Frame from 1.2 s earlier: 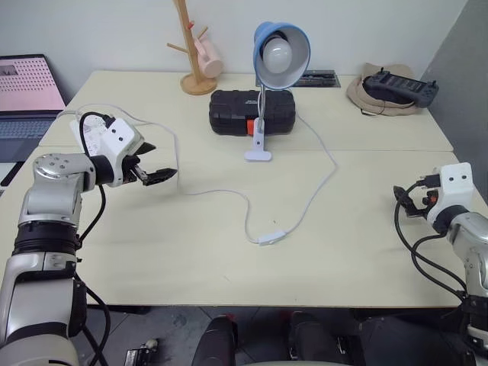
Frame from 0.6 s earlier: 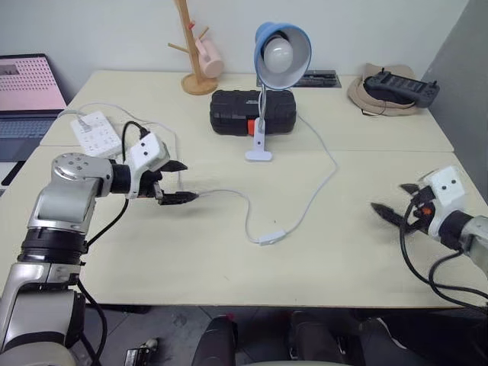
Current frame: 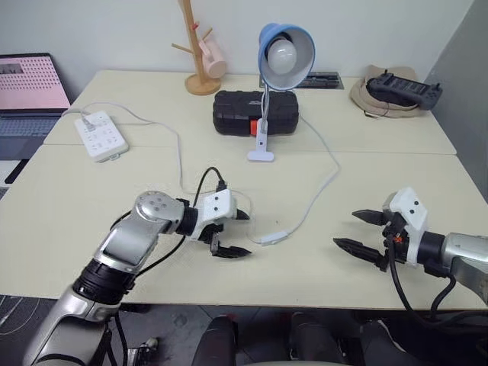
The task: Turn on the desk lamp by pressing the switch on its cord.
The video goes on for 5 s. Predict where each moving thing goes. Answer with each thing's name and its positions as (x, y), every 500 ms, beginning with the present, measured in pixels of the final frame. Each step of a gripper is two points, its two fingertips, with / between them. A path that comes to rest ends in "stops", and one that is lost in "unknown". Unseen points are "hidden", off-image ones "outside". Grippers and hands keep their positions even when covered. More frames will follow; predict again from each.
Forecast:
white inline cord switch: (274, 238) (273, 238) (275, 238) (277, 219) (279, 182) (282, 179) (285, 177) (285, 176) (284, 175) (285, 176) (279, 177)
left gripper: (250, 218)/(252, 252) (266, 227)/(268, 257) (267, 233)/(268, 250) (267, 220)/(269, 226) (269, 192)/(271, 191) (272, 189)/(274, 188) (275, 189)/(277, 187) (275, 189)/(278, 187) (274, 188)/(277, 186) (276, 188)/(278, 187) (270, 187)/(272, 187)
right gripper: (332, 239)/(352, 213) (339, 242)/(360, 219) (342, 242)/(364, 219) (329, 226)/(350, 210) (298, 179)/(306, 180) (286, 168)/(289, 173) (281, 171)/(285, 176) (280, 173)/(284, 178) (276, 177)/(280, 181) (277, 174)/(281, 179) (284, 185)/(291, 184)

